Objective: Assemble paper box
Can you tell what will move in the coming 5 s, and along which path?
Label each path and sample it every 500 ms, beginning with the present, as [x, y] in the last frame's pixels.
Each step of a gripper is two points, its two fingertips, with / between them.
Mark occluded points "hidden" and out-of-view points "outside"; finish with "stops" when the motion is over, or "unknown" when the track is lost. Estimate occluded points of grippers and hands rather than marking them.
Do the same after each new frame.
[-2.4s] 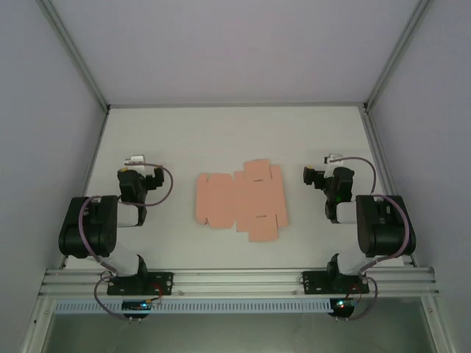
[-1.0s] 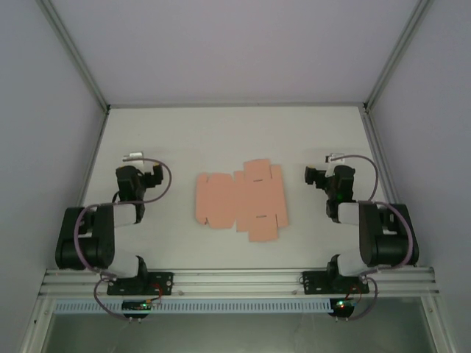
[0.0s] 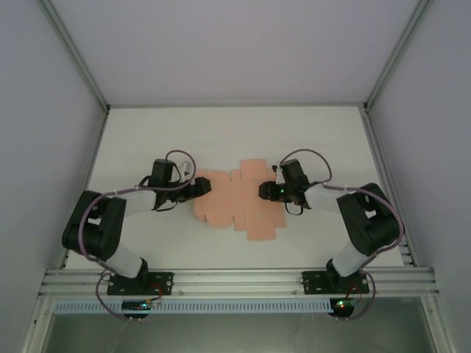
salmon-pink paper box: [241, 199] [241, 186] [241, 173] [241, 163] [244, 166] [240, 190] [239, 197] [238, 196] [235, 196] [234, 196] [232, 193]
robot's left gripper: [198, 190]/[212, 186] [214, 182]/[214, 182] [211, 165]/[211, 165] [205, 159]/[205, 159] [191, 162]/[202, 161] [173, 171]/[194, 165] [200, 149]/[220, 146] [222, 162]/[231, 161] [235, 158]/[238, 157] [195, 163]/[214, 159] [183, 177]/[203, 174]
robot's right gripper: [259, 191]/[268, 192] [261, 187]/[269, 188] [273, 168]/[284, 166] [283, 175]/[286, 173] [284, 173]/[284, 173] [266, 180]/[266, 180] [255, 168]/[255, 168] [254, 165]/[254, 165] [254, 164]/[254, 164] [257, 164]/[257, 164] [258, 166]/[258, 166]

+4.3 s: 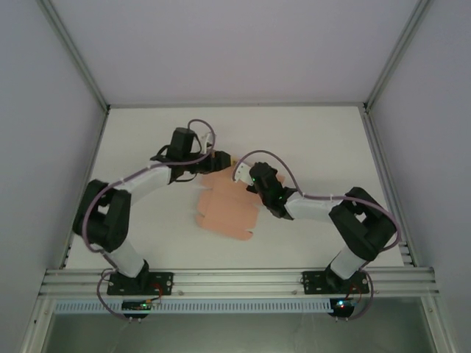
salmon-pink paper box: [235, 197] [233, 194] [231, 191] [230, 189] [239, 188] [244, 182] stops
robot's left gripper: [223, 163]/[233, 160] [176, 176]/[197, 171] [198, 177]/[215, 178] [215, 175]/[215, 175] [200, 173]/[217, 173] [163, 159]/[184, 151] [186, 158]/[203, 157] [208, 170]/[219, 173] [220, 169]/[229, 172] [224, 163]/[225, 164] [225, 161]/[228, 162]
robot's right gripper: [253, 165]/[253, 165] [258, 165]/[258, 165] [258, 167]/[258, 167] [257, 167]/[257, 167] [263, 160]/[263, 160] [249, 154]/[249, 154] [250, 157]/[250, 157] stops

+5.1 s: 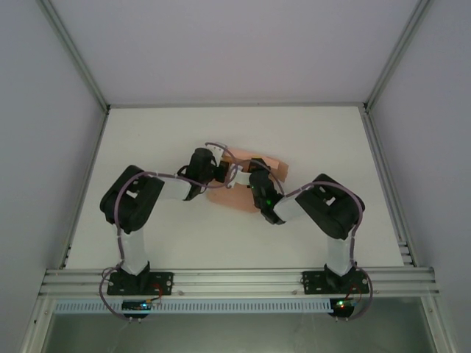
salmon-pink paper box: [244, 180] [239, 187] [239, 190] [239, 194] [238, 194] [236, 189] [231, 181] [230, 181] stops
robot's left gripper: [227, 160]/[227, 160] [225, 165]/[225, 165] [229, 171]/[229, 171] [230, 171]/[231, 171] [231, 167]/[233, 168] [222, 164]/[223, 164] [223, 162]/[224, 162] [219, 152]/[220, 152] [216, 157]/[217, 157] [213, 160]/[215, 160] [214, 160]/[215, 160]
robot's right gripper: [253, 158]/[253, 158] [249, 175]/[263, 151] [244, 158]/[258, 149] [237, 165]/[245, 159] [235, 165]/[243, 159] [257, 172]/[276, 163] [266, 174]/[270, 171] [266, 166]/[266, 166] [265, 169]/[271, 166] [261, 161]/[286, 153] [251, 157]/[275, 151]

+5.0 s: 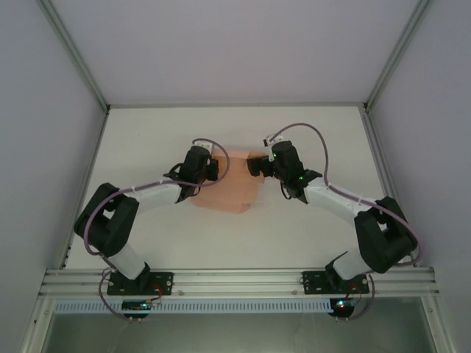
salmon-pink paper box: [227, 180] [231, 177] [233, 176] [232, 178] [230, 179] [228, 180] [225, 181] [223, 181] [221, 182] [228, 177] [238, 173]
robot's right gripper: [251, 158]/[275, 151] [257, 150]/[283, 150] [277, 176]/[303, 176] [263, 170]/[287, 169] [250, 162]/[274, 159] [262, 166]/[289, 160] [284, 167]/[304, 164] [256, 173]/[265, 168] [239, 172]/[249, 166] [243, 163]/[248, 161] [254, 152]/[255, 152]

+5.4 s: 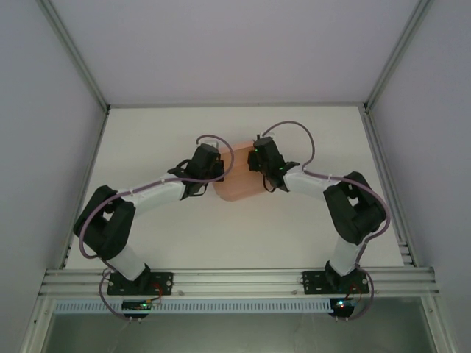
salmon-pink paper box: [241, 171] [246, 170] [248, 171] [244, 174] [230, 187] [220, 210] [224, 202] [227, 205] [228, 210] [228, 210] [229, 205]
robot's left gripper: [218, 163]/[219, 163] [219, 162]/[221, 162] [226, 161]/[227, 161] [221, 162]/[222, 162] [216, 155]/[217, 156] [219, 186]/[220, 187] [220, 184]/[220, 185] [219, 178]/[221, 187] [228, 169]/[235, 195] [181, 128]/[209, 140] [144, 180]/[171, 175]
robot's right gripper: [252, 153]/[257, 153] [258, 152]/[259, 152] [265, 152]/[266, 152] [251, 156]/[267, 154] [256, 157]/[280, 150] [292, 168]/[317, 170] [295, 174]/[320, 179] [298, 177]/[322, 183] [292, 180]/[315, 184] [242, 184]/[259, 169] [233, 195]/[238, 186]

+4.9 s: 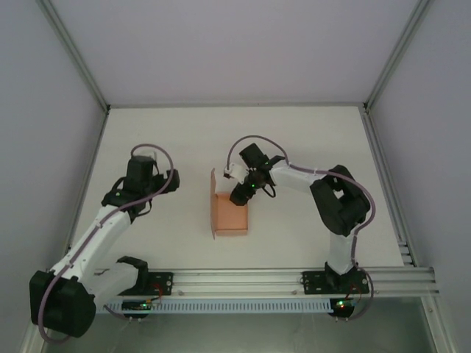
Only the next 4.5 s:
salmon-pink paper box: [228, 210] [234, 183] [236, 180] [237, 183] [238, 183] [239, 184] [237, 171] [236, 163] [236, 159] [236, 157]
robot's left gripper: [145, 176]/[172, 172] [142, 174]/[168, 167] [149, 171]/[174, 165] [181, 158]/[203, 166] [206, 159]/[217, 172] [214, 170]/[215, 172] [215, 158]/[215, 158] [217, 142]/[217, 142] [220, 143]/[221, 143] [220, 150]/[221, 150]
robot's right gripper: [231, 198]/[239, 184] [252, 186]/[258, 183] [251, 203]/[260, 203] [252, 183]/[273, 181] [254, 170]/[269, 155] [259, 169]/[264, 163] [259, 160]/[260, 160] [252, 147]/[253, 147] [251, 142]/[251, 143] [251, 155]/[252, 155]

